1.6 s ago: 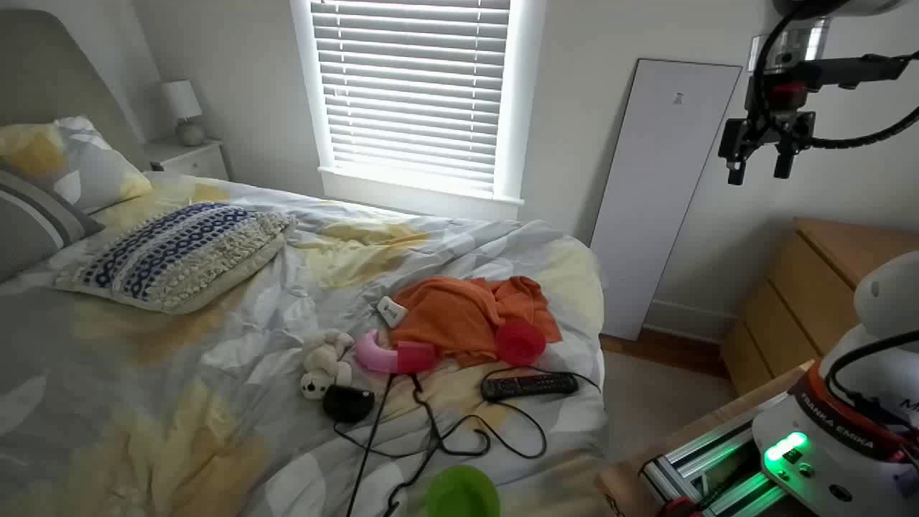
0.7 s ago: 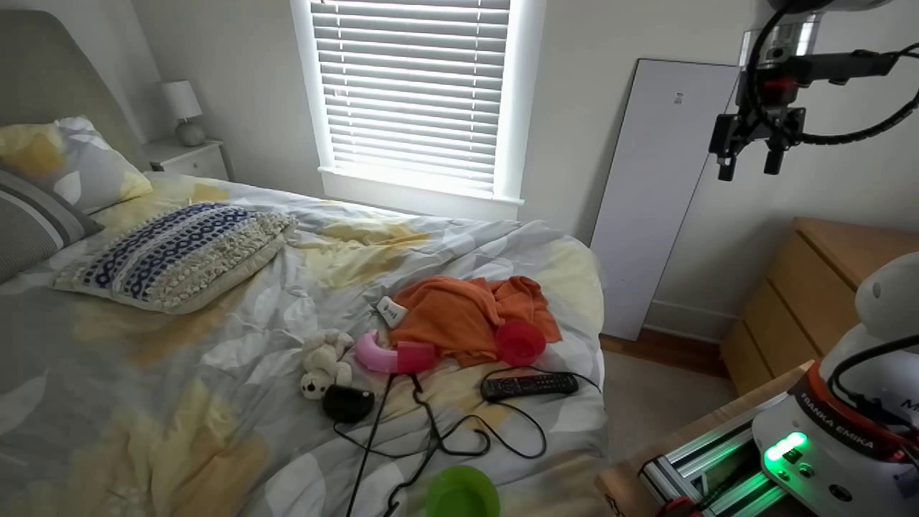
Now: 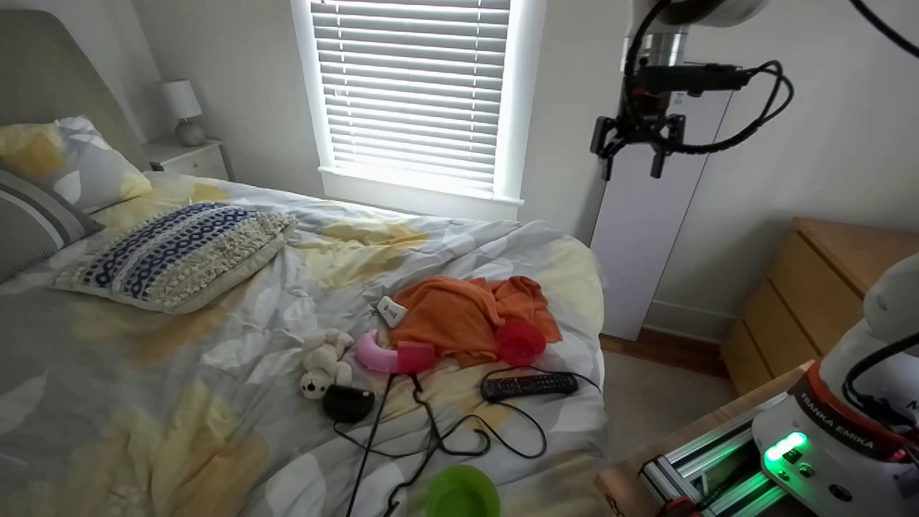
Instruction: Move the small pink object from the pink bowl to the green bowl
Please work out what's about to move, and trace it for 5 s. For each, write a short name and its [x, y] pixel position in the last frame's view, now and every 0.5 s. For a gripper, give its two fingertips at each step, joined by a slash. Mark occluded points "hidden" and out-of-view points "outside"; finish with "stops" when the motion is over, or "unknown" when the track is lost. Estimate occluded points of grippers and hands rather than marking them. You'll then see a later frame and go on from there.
gripper: [655, 177]/[609, 180] [579, 226]/[537, 225] [554, 270]/[515, 270] [551, 269]/[513, 270] [552, 287]/[515, 289] [541, 315]/[505, 318] [533, 336]/[512, 337] [530, 346]/[509, 347] [527, 352]/[510, 353] [530, 351]/[510, 352] [539, 350]/[519, 352]

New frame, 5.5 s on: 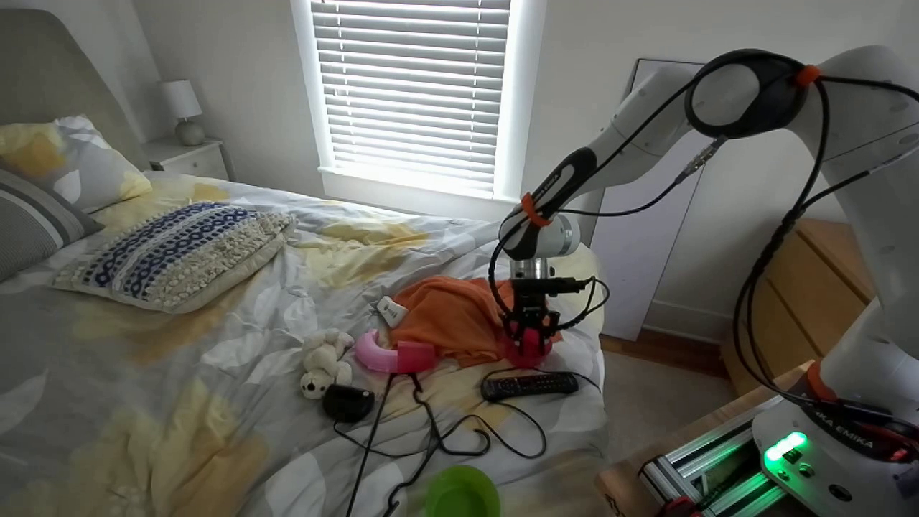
small pink object: [530, 350] [531, 350] [527, 336] [520, 319] [497, 292] [471, 293] [464, 300] [459, 328] [455, 353] [453, 357] [459, 406]
gripper: [542, 354]/[523, 355] [538, 361]/[529, 362] [529, 347]/[522, 347] [526, 321]/[519, 322] [501, 293]/[494, 292] [473, 294]/[466, 294] [468, 300]/[462, 300] [462, 329]/[455, 330] [458, 360]/[452, 364] [459, 352]/[454, 356] [460, 397]/[456, 402]

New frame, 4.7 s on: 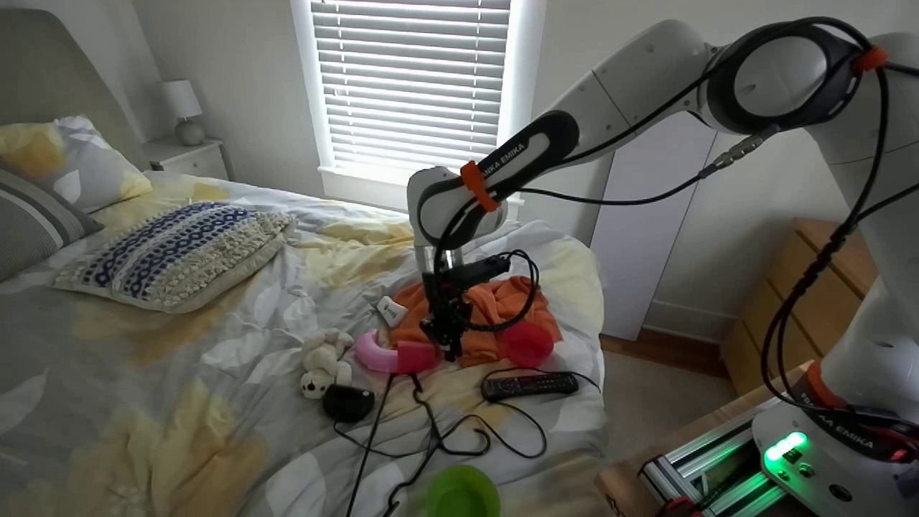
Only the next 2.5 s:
small pink object: [452, 356] [462, 432] [476, 481] [469, 505] stops
gripper: [458, 356]/[453, 360] [467, 428]/[463, 433] [486, 482]/[484, 490] [480, 482]/[475, 499] [460, 440]/[443, 472] [484, 381]/[456, 405]

